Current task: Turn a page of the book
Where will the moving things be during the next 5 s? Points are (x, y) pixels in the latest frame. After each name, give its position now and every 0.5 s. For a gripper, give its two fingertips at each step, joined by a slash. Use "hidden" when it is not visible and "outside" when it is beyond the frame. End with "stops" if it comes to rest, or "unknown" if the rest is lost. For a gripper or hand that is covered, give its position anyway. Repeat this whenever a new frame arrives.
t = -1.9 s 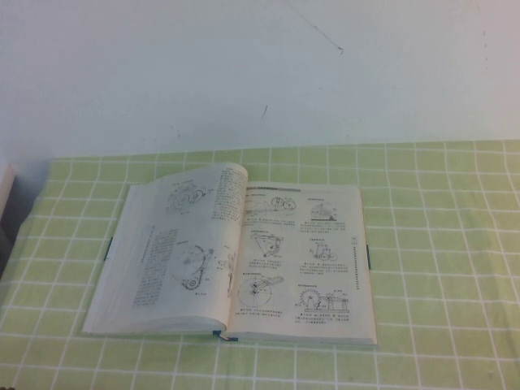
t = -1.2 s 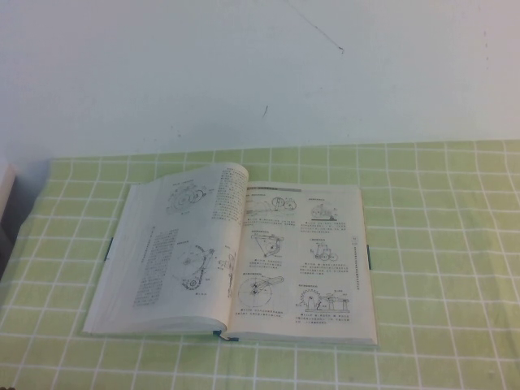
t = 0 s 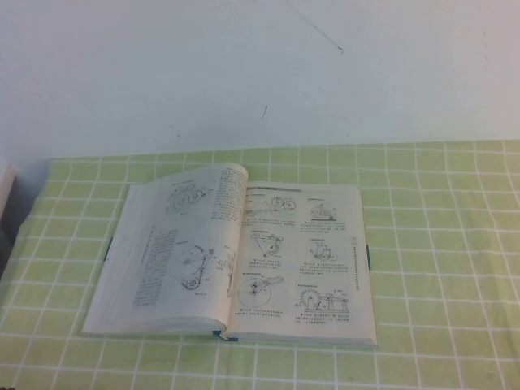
robot's left gripper: outside outside outside outside (4, 267)/(4, 267) (159, 222)/(159, 222) (178, 248)/(178, 248) (183, 255)/(183, 255) (186, 252)/(186, 252) (189, 269)/(189, 269) (190, 271)/(190, 271)
robot's right gripper: outside outside outside outside outside outside (404, 242)/(406, 240) (350, 265)/(370, 257) (342, 269)/(363, 267) (327, 255)/(348, 254) (323, 261)/(343, 261)

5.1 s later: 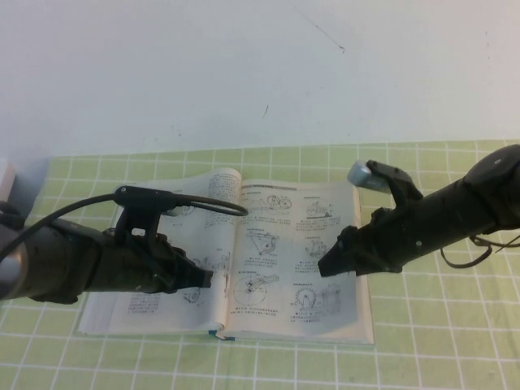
printed book page: (295, 258) (291, 252) (288, 246) (286, 244) (285, 243) (283, 241) (236, 221) (201, 223) (177, 243) (172, 248) (172, 248)
robot's left gripper: (190, 271)/(190, 271) (192, 272)/(192, 272) (243, 254)/(243, 254) (363, 321)/(363, 321) (326, 320)/(326, 320) (278, 281)/(278, 281) (250, 272)/(250, 272) (219, 261)/(219, 261) (205, 235)/(205, 235) (358, 232)/(358, 232) (243, 271)/(243, 271)
robot's right gripper: (320, 270)/(340, 271) (304, 252)/(322, 257) (289, 235)/(304, 243) (285, 233)/(300, 241) (283, 231)/(297, 240) (276, 235)/(286, 242) (294, 287)/(296, 287) (324, 288)/(324, 288) (340, 280)/(341, 280) (444, 196)/(444, 195) outside

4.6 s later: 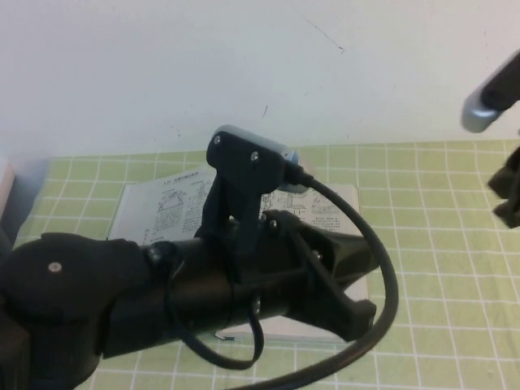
robot's left gripper: (371, 250)/(371, 250) (205, 255)/(205, 255) (61, 168)/(61, 168) (30, 288)/(30, 288) (27, 299)/(27, 299) outside outside stops
robot's right gripper: (500, 186)/(500, 186) outside outside outside outside outside outside outside outside outside outside

